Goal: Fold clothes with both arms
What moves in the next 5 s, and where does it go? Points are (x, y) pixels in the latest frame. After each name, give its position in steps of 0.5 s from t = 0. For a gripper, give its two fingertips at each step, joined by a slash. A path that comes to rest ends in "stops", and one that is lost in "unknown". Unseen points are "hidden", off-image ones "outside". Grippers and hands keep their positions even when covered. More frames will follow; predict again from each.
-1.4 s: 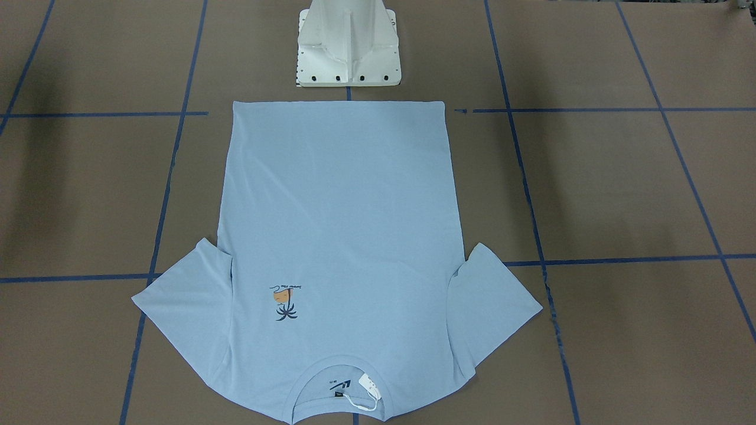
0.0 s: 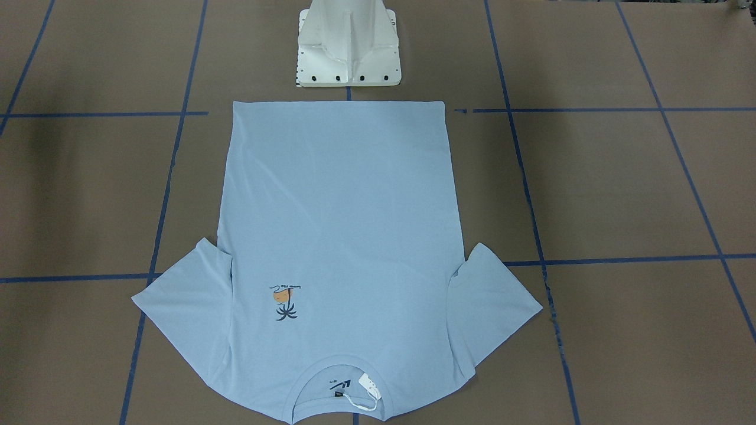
robot's right gripper: outside outside (7, 266)/outside (127, 297)/(82, 307) (142, 301)/(108, 307) (148, 299)/(119, 304) (149, 298)/(126, 302) (143, 302)/(142, 302) (165, 307)/(165, 307) (224, 292)/(224, 292) (263, 282)/(262, 282)

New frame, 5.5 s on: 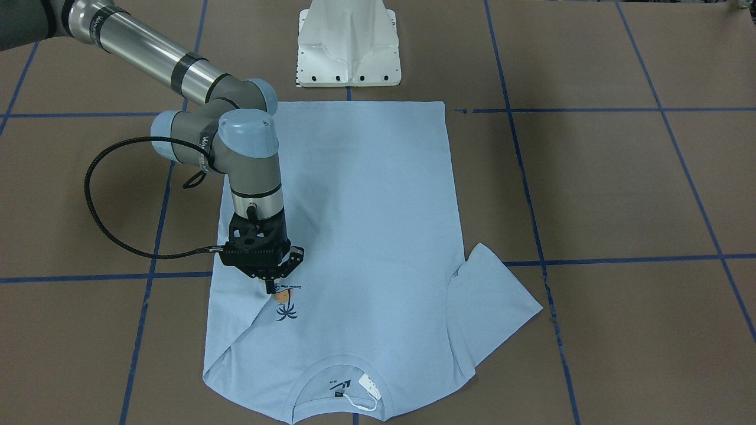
robot's left gripper: outside outside outside (727, 224)/(679, 210) (636, 270)/(609, 267) (567, 300)/(544, 299) (549, 308)/(528, 308) (542, 308)/(522, 307) (537, 309)/(524, 309) (526, 309)/(525, 309) (478, 292)/(477, 292)
robot's right gripper: (274, 293)/(273, 293) (283, 298)/(264, 298) (260, 309)/(207, 313) (136, 311)/(73, 325) (23, 305)/outside (13, 303)/outside stops

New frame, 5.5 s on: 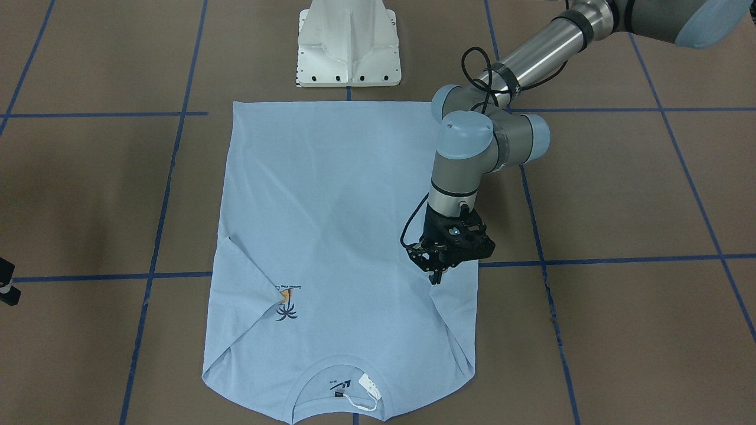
robot's left gripper: (436, 282)/(435, 282) (420, 292)/(419, 292) (415, 296)/(414, 296) (421, 286)/(396, 288) (446, 238)/(403, 234) (449, 169)/(411, 162) (444, 112)/(418, 109) (440, 96)/(422, 96) (441, 98)/(423, 98) (444, 103)/(426, 103) (446, 107)/(429, 107)
robot's right gripper: (13, 302)/outside (14, 301)/outside (16, 301)/outside (38, 290)/outside (138, 221)/(86, 229) (205, 142)/(164, 142) (234, 106)/(204, 106) stops

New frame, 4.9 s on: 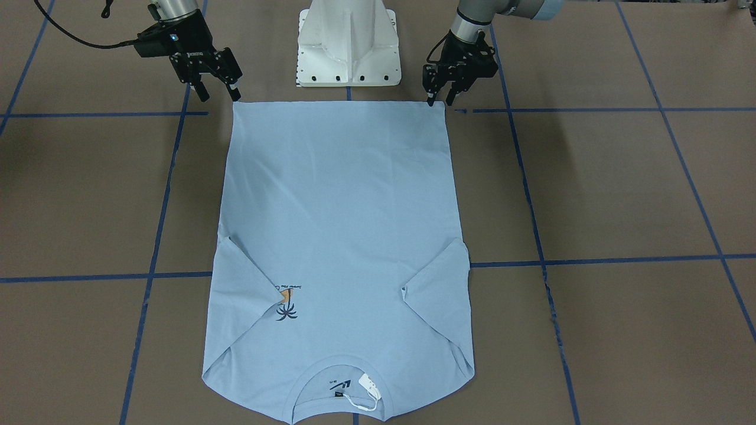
light blue T-shirt: (340, 261) (340, 261) (340, 261) (340, 261) (340, 261) (340, 261) (340, 261) (340, 256) (337, 224) (335, 192) (336, 193)
robot's left gripper: (446, 107)/(429, 107) (446, 107)/(429, 108) (438, 108)/(435, 108) (433, 107)/(433, 107) (428, 106)/(428, 106) (429, 109)/(429, 109) (429, 110)/(429, 110) (429, 110)/(428, 110) (428, 105)/(427, 105) (432, 43)/(431, 43) (444, 23)/(443, 23)
robot's right gripper: (237, 102)/(208, 102) (237, 102)/(208, 103) (237, 102)/(208, 103) (238, 103)/(211, 102) (231, 109)/(209, 104) (243, 110)/(224, 106) (250, 111)/(231, 107) (247, 112)/(235, 109) (238, 103)/(237, 102) (228, 46)/(227, 45) (220, 34)/(219, 34)

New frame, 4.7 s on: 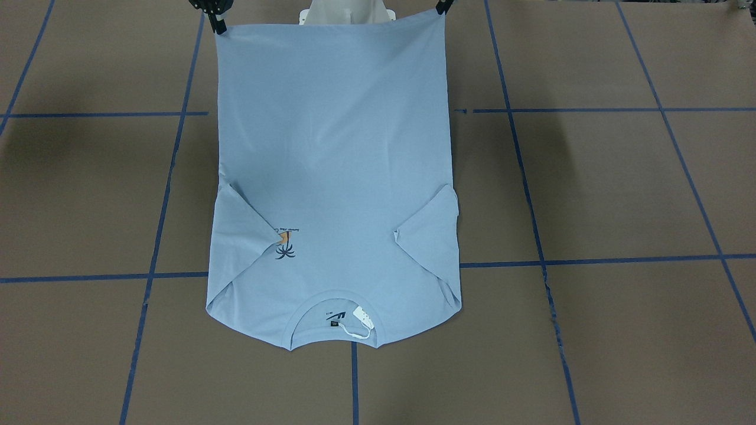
light blue T-shirt: (334, 182) (337, 199) (338, 217) (339, 236) (340, 252) (343, 255) (347, 259) (348, 260) (348, 260) (348, 260) (356, 260)
robot's left gripper: (438, 18)/(438, 18) (447, 47)/(446, 47) (473, 138)/(472, 138) (476, 225)/(475, 225) (476, 286)/(476, 286) (485, 312)/(484, 312) (491, 311)/(472, 311) (507, 262)/(463, 254) (492, 207)/(456, 198) (467, 197)/(451, 193) (461, 196)/(459, 195)
robot's right gripper: (223, 35)/(222, 35) (221, 45)/(220, 45) (206, 133)/(204, 133) (202, 225)/(201, 225) (214, 282)/(213, 281) (213, 298)/(212, 298) (218, 301)/(205, 297) (235, 298)/(188, 289) stops

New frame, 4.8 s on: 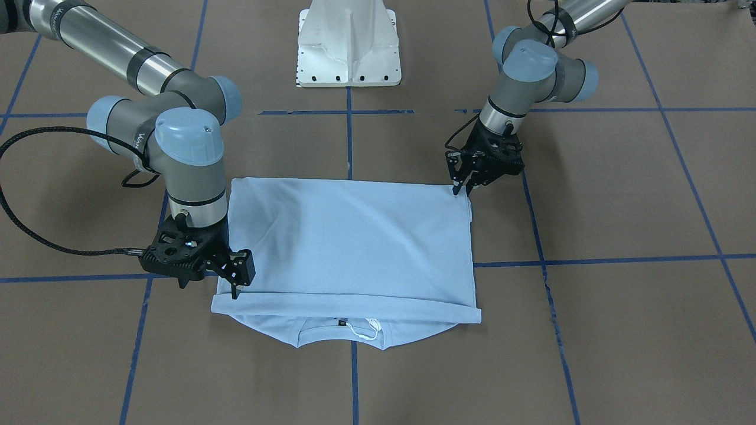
light blue T-shirt: (348, 260) (367, 261) (391, 272) (413, 287) (433, 303) (441, 309) stops
robot's left gripper: (466, 196)/(452, 194) (474, 201)/(473, 200) (538, 259)/(538, 259) (565, 344)/(565, 344) (592, 371)/(571, 368) (598, 340)/(546, 327) (586, 327)/(536, 315) (580, 325)/(531, 313) stops
robot's right gripper: (235, 297)/(187, 287) (235, 297)/(187, 287) (236, 297)/(188, 287) (239, 295)/(191, 286) (254, 291)/(208, 280) (322, 296)/(281, 284) (353, 298)/(320, 289) (346, 294)/(324, 288) (342, 293)/(322, 288) (335, 292)/(326, 290) (330, 282)/(329, 282)

